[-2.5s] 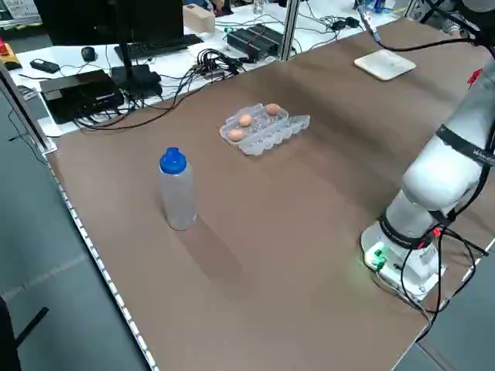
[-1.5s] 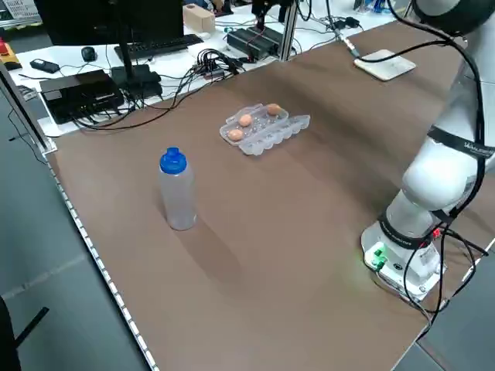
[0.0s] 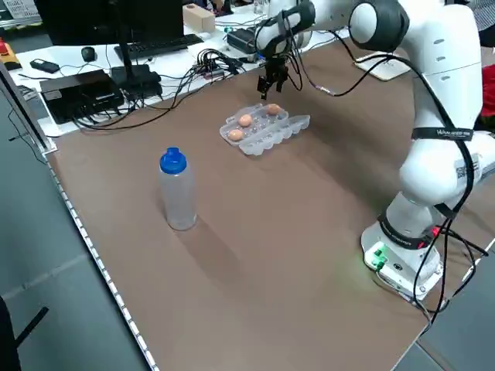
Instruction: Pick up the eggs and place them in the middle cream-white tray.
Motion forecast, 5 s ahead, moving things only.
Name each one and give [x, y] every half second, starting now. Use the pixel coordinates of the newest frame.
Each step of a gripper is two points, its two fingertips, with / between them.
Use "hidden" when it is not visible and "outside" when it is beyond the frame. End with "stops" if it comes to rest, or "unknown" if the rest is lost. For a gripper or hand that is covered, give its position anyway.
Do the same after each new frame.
brown egg: [273, 109] [273, 109] [273, 109] [273, 109] [273, 102] [289, 86] [329, 74] [342, 84] [350, 90] stops
left gripper: [264, 98]/[278, 91] [267, 108]/[279, 101] [268, 114]/[279, 107] [267, 114]/[277, 108] [269, 107]/[276, 102] [286, 92]/[292, 85] [328, 80]/[331, 73] [341, 89]/[344, 82] [350, 93]/[352, 86] [351, 91]/[353, 84] [346, 84]/[348, 77]

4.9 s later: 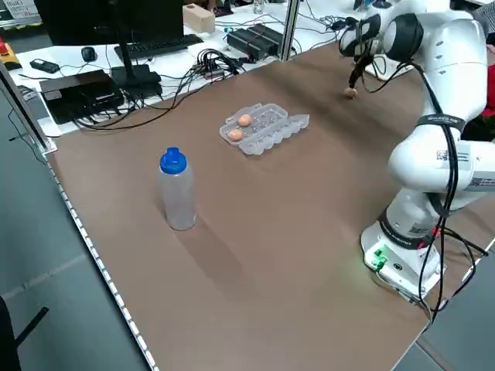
left gripper: [351, 89]/[353, 82] [324, 63]/[328, 57] [292, 63]/[300, 55] [260, 79]/[272, 71] [240, 101]/[249, 90] [240, 116]/[245, 106] [241, 124]/[245, 114] [241, 126]/[245, 115] [241, 126]/[244, 116] [241, 124]/[245, 115] [242, 122]/[246, 113]
right gripper: outside outside outside [362, 60]/[368, 61] [354, 81]/[360, 82] [348, 91]/[353, 94] [345, 94]/[350, 98] [345, 94]/[350, 98] [346, 94]/[350, 98] [359, 75]/[364, 79] [372, 56]/[377, 59]

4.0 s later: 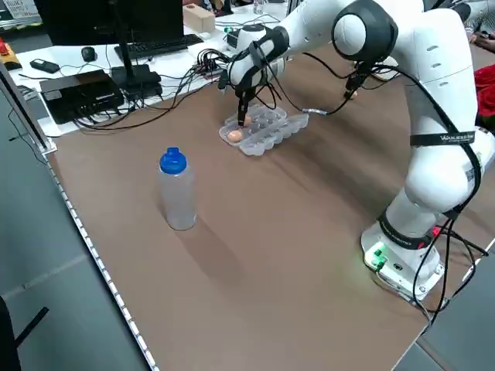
brown egg: [244, 121] [247, 120] [250, 120] [250, 120] [250, 116] [258, 105] [291, 99] [323, 93] [349, 89] [349, 92] [351, 95]
left gripper: [241, 126]/[244, 116] [241, 124]/[245, 115] [242, 122]/[246, 113] [244, 124]/[248, 115] [247, 121]/[250, 112] [255, 109]/[258, 101] [289, 104]/[292, 96] [323, 98]/[325, 90] [350, 94]/[352, 86] [350, 97]/[352, 88] [344, 87]/[347, 79]
right gripper: [346, 94]/[350, 98] [359, 75]/[364, 79] [372, 56]/[377, 59] [384, 48]/[389, 51] [392, 49]/[396, 52] [392, 51]/[397, 55] [392, 52]/[396, 57] stops

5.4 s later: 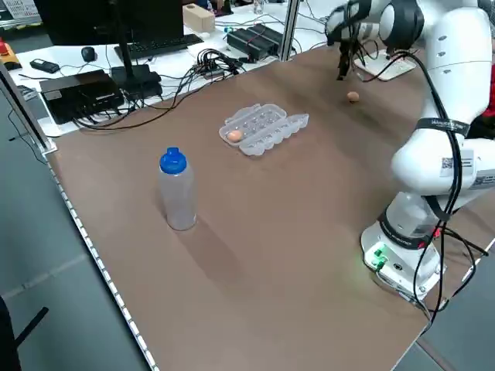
brown egg: [234, 136] [234, 136] [234, 136] [234, 136] [234, 136] [234, 136] [234, 136] [233, 123] [235, 109] [251, 91] [266, 76]
left gripper: [340, 80]/[343, 72] [308, 78]/[306, 67] [274, 94]/[268, 83] [246, 113]/[237, 102] [241, 127]/[232, 115] [236, 140]/[228, 128] [236, 141]/[230, 131] [234, 129]/[230, 119] [236, 115]/[232, 105] [253, 97]/[249, 87] [268, 82]/[264, 72]
right gripper: [388, 54]/[393, 60] [388, 55]/[393, 60] [388, 53]/[393, 58] [387, 51]/[393, 56] [384, 50]/[391, 56] [381, 49]/[389, 56] [369, 63]/[377, 72] [357, 73]/[364, 84] [348, 82]/[353, 95] [346, 85]/[351, 98] [345, 87]/[350, 100]

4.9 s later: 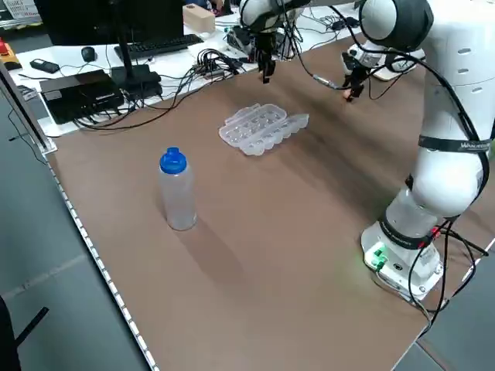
brown egg: [350, 94] [351, 93] [352, 92] [353, 91] hidden hidden hidden hidden hidden [383, 56] [382, 56]
brown egg: [265, 77] [273, 73] [281, 69] [293, 66] [317, 66] [331, 71] [337, 79] [343, 87] stops
left gripper: [266, 83]/[262, 73] [274, 79]/[271, 69] [283, 75]/[279, 65] [294, 72]/[291, 63] [319, 71]/[315, 62] [333, 76]/[328, 67] [338, 85]/[334, 75] [344, 93]/[340, 83] [346, 89]/[341, 78] [346, 77]/[339, 63] [331, 51]/[324, 40]
right gripper: [345, 87]/[350, 100] [347, 87]/[350, 99] [349, 87]/[351, 98] [353, 82]/[355, 92] [368, 58]/[369, 67] [375, 49]/[376, 58] [379, 50]/[379, 58] [382, 50]/[382, 59] [382, 51]/[382, 60] stops

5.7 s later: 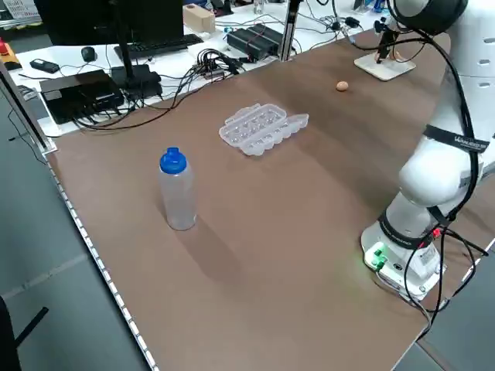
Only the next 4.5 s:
right gripper: [380, 53]/[379, 63] [380, 54]/[380, 64] [381, 54]/[381, 64] [381, 54]/[381, 64] [379, 51]/[379, 61] [376, 48]/[376, 58] [371, 49]/[372, 59] [357, 64]/[361, 75] [345, 74]/[351, 85] [340, 75]/[346, 87]

